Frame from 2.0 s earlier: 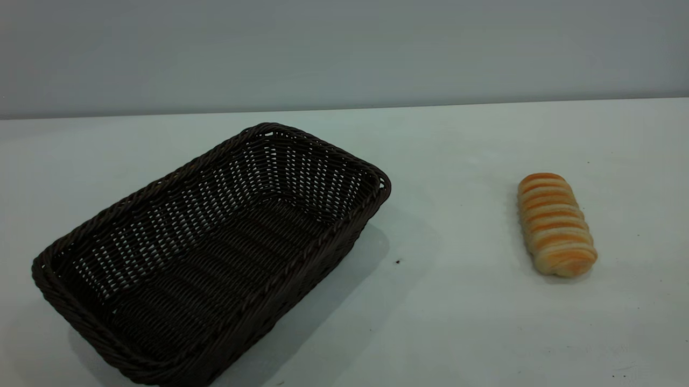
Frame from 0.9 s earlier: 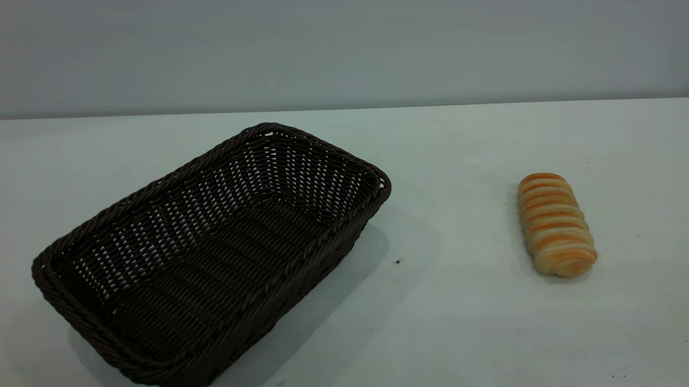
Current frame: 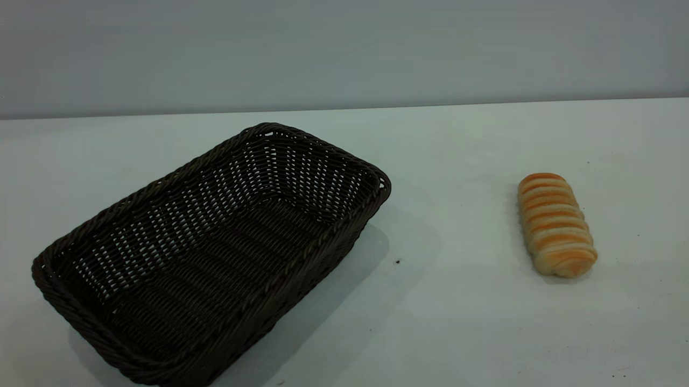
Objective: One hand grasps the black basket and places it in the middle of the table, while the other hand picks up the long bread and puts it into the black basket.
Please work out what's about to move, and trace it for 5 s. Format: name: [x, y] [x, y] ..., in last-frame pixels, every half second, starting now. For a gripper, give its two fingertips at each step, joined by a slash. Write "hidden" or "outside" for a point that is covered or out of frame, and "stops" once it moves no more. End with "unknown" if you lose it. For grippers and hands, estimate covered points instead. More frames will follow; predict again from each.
black wicker basket: [211, 254] [211, 254] [211, 254] [211, 254] [211, 254] [211, 254] [211, 254] [211, 254] [211, 254] [220, 256] [235, 257]
robot's left gripper: outside outside outside outside outside outside/[25, 173] [2, 283]/[62, 246] [16, 311]/[73, 275] [33, 318]/[86, 281] [49, 347]/[98, 314] [98, 329]/[115, 318]

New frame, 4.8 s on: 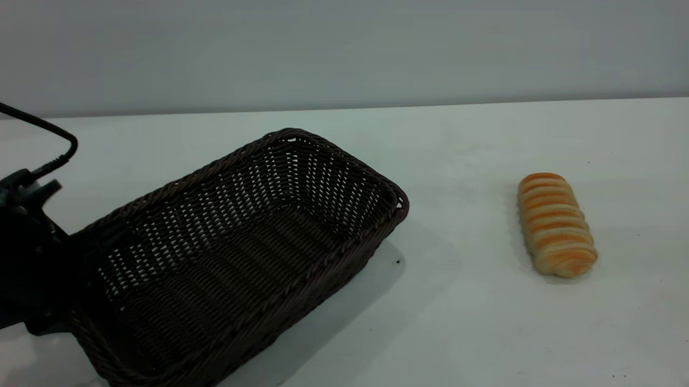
black wicker basket: [233, 259] [239, 253] [245, 247] [275, 264] [292, 271] [298, 270] [305, 269] stops
robot's left gripper: [95, 333]/[112, 322] [117, 276]/[134, 271] [137, 220]/[151, 220] [179, 254]/[193, 254] [157, 261]/[204, 260] [140, 216]/[196, 213] [78, 32]/[140, 22] outside outside stops
robot's right gripper: outside outside outside outside outside outside outside [595, 177]/[627, 184] [583, 195]/[613, 197] [576, 238]/[605, 239] [564, 247]/[578, 247]

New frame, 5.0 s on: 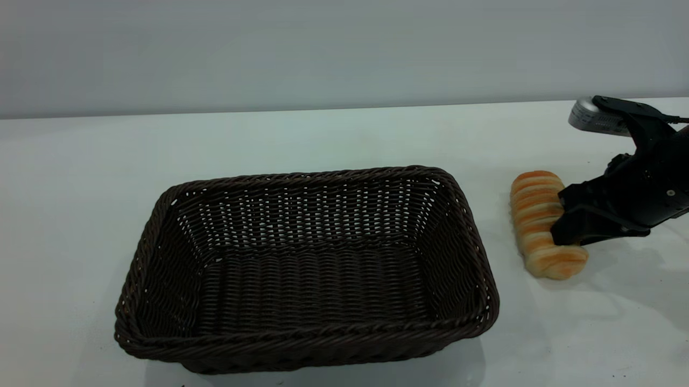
long striped bread: [547, 225] [561, 137] [497, 185] [433, 232] [369, 279] stops
robot's right gripper: [564, 247]/[578, 247] [588, 144]/[590, 143] [388, 112]/[390, 111] [366, 248]/[369, 247] [351, 181]/[386, 161] outside outside outside outside outside outside

